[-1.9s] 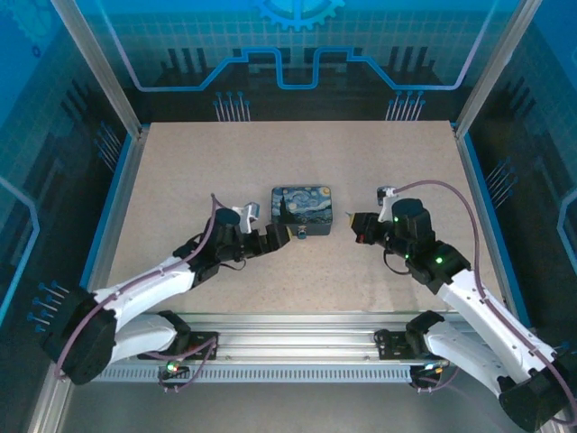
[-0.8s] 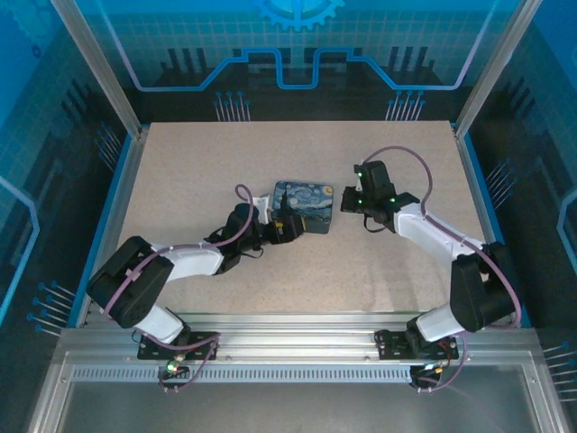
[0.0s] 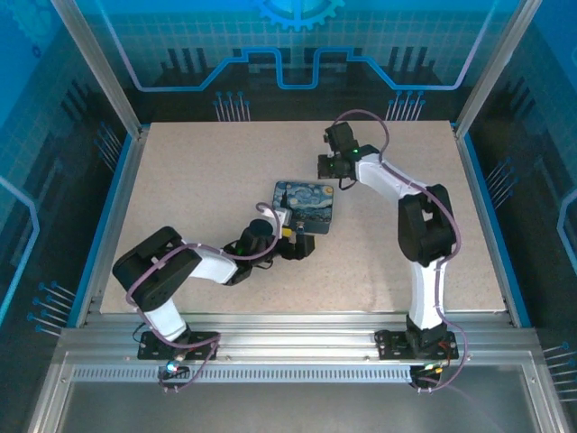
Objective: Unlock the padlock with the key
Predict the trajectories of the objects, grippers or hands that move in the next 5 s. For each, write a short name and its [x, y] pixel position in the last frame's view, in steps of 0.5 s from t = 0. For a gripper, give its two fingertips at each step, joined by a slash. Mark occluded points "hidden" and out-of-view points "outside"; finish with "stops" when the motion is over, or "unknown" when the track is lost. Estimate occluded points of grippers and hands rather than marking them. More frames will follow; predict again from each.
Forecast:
robot's left gripper: [291, 232]/[313, 238] [295, 231]/[318, 241] [302, 234]/[322, 243] [304, 232]/[323, 242] [295, 229]/[320, 239] [306, 232]/[324, 240] stops
robot's right gripper: [326, 169]/[327, 169] [316, 178]/[316, 178] [311, 179]/[312, 179] stops

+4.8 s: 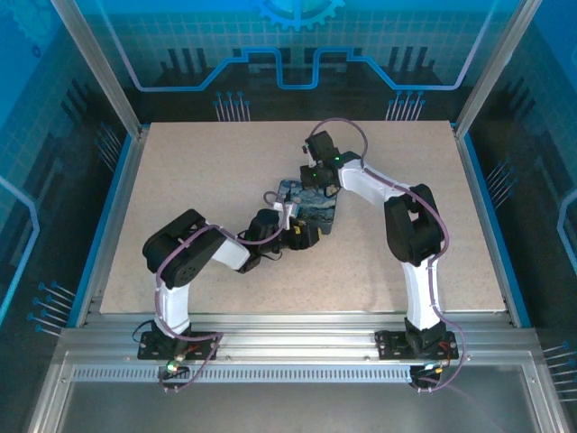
Starry Night tin box: [306, 207] [307, 208] [309, 208] [312, 209] [316, 209] [320, 209] [319, 209] [316, 207] [313, 206] [310, 207] [308, 208]
robot's left gripper: [307, 232]/[320, 232] [304, 233]/[311, 233] [301, 235]/[307, 235] [308, 233]/[319, 234] [314, 235]/[324, 235] [314, 234]/[325, 235] [315, 234]/[325, 236] [320, 232]/[331, 233] [312, 233]/[319, 233] [307, 234]/[312, 234] [306, 235]/[309, 235]
robot's right gripper: [308, 180]/[309, 180] [308, 181]/[309, 181] [309, 182]/[309, 182] [308, 180]/[308, 180] [309, 180]/[310, 180] [323, 175]/[323, 175] [359, 186]/[359, 186] [355, 188]/[356, 188] [349, 190]/[349, 190] stops

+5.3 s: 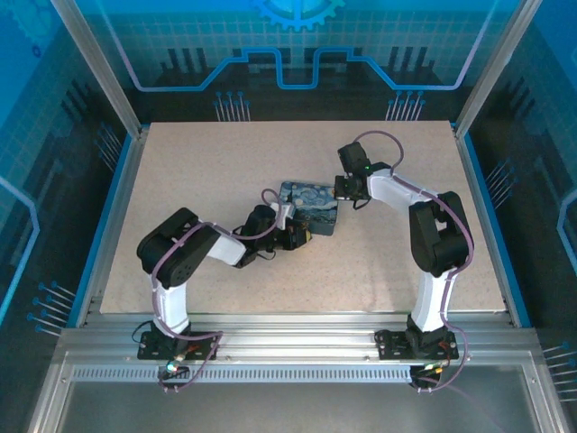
small blue padlock: hidden [307, 235] [310, 232] [312, 229] [314, 226] [314, 223] stops
small silver key: hidden hidden hidden [345, 216] [341, 218] [335, 230] [331, 238] [327, 238] [323, 235] [320, 231] [319, 230]
robot's left gripper: [306, 236]/[307, 236] [305, 238]/[306, 238] [307, 237]/[308, 237] [311, 230]/[311, 230] [311, 228]/[312, 227] [311, 226]/[312, 225] stops
robot's right gripper: [346, 193]/[346, 193] [345, 195]/[345, 195] [355, 201]/[355, 201] [350, 215]/[350, 215] [344, 219]/[344, 219] [337, 231]/[338, 231] [336, 240]/[337, 241] [331, 241]/[331, 241] [325, 235]/[325, 235] stops

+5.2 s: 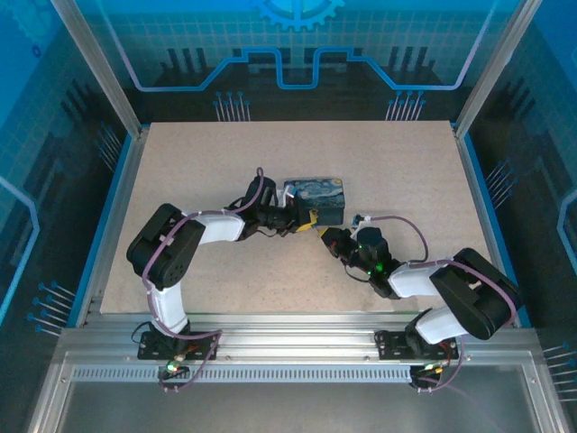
robot's right gripper: [321, 232]/[321, 232] [321, 231]/[321, 231] [321, 227]/[321, 227] [321, 226]/[321, 227] [318, 225]/[318, 225] [317, 223]/[317, 224] [317, 223]/[317, 223] [318, 223]/[319, 229] [329, 236]/[334, 243] [335, 243]/[341, 247] [327, 234]/[337, 235]

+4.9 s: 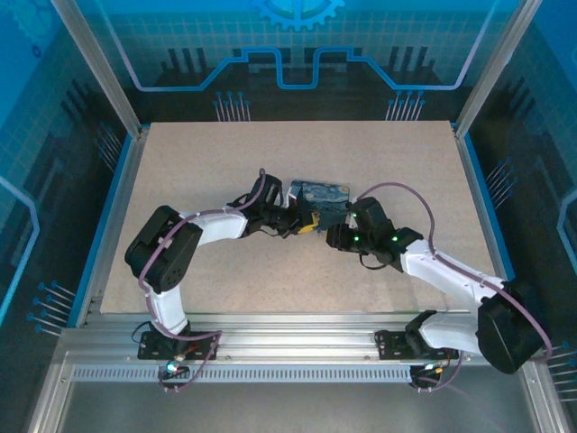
robot's left gripper: [314, 225]/[315, 224] [315, 225]/[315, 225] [314, 225]/[315, 225] [314, 224]/[315, 223] [310, 228]/[314, 225] [297, 238]/[302, 233] [292, 228]/[298, 222] [289, 226]/[298, 218] [292, 218]/[302, 209] stops
robot's right gripper: [329, 236]/[338, 237] [318, 232]/[329, 231] [314, 232]/[324, 230] [316, 231]/[319, 231] [314, 234]/[315, 234] [316, 243]/[317, 242] [322, 239]/[322, 239] stops

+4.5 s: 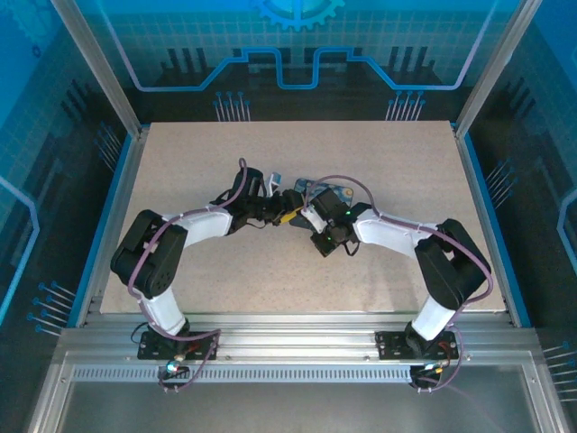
robot's left gripper: [295, 213]/[305, 204] [292, 217]/[302, 208] [281, 237]/[292, 229] [280, 239]/[292, 231] [280, 239]/[292, 231] [280, 239]/[292, 231] [280, 239]/[291, 231] [280, 240]/[291, 231] [279, 241]/[290, 232] [273, 243]/[285, 234] [269, 240]/[280, 231]
robot's right gripper: [321, 242]/[322, 242] [323, 242]/[323, 241] [324, 240]/[324, 240] [325, 242]/[325, 241] [326, 241]/[326, 241] [325, 241]/[325, 241] [323, 239]/[323, 239] [323, 240]/[323, 240] [320, 240]/[320, 240] [309, 236]/[309, 235] [311, 233]/[311, 233]

